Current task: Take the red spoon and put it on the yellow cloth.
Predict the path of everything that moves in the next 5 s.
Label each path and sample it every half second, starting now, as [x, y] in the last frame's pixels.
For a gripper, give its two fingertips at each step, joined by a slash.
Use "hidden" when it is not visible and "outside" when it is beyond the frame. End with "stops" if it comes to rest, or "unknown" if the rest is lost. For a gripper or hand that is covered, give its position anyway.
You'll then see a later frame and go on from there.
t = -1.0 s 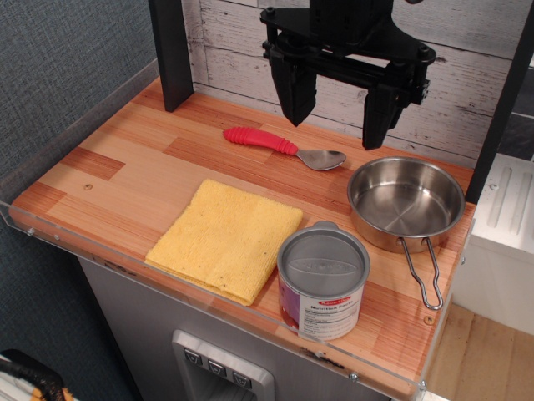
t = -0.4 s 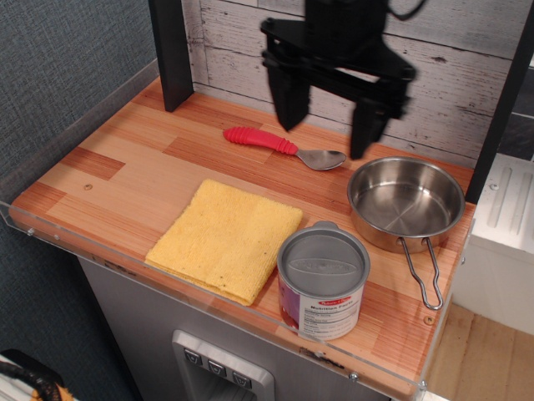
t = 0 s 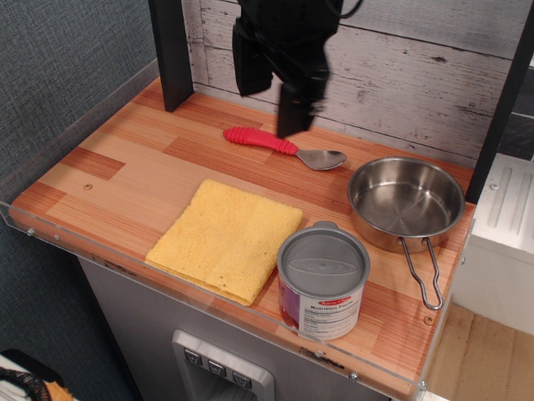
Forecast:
red-handled spoon: [285, 148] [285, 148] [285, 148] [285, 148] [285, 148] [286, 143] [285, 145] [266, 121] [228, 127] [199, 158] [201, 195]
black robot gripper: [249, 94]/[289, 136] [256, 82]/[255, 129] [269, 99]/[258, 135] [276, 118]/[266, 151] [274, 125]/[263, 158] [269, 136]/[264, 153] [268, 140]/[264, 155] [247, 118]/[243, 133] [208, 124]/[203, 140] [176, 155]/[171, 172] [178, 192]/[171, 210]

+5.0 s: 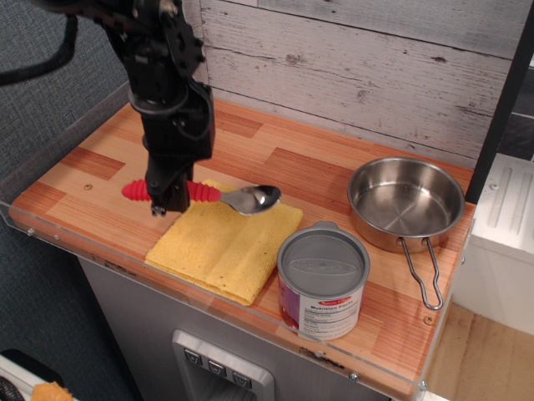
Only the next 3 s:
red-handled spoon: [201, 195] [210, 220] [211, 234] [211, 240] stops
black robot gripper: [178, 192]/[171, 210] [185, 219]/[179, 236] [186, 234]/[179, 252] [185, 213]/[176, 251] [184, 149]/[174, 193] [172, 89]/[188, 123] [135, 60]/[171, 89]

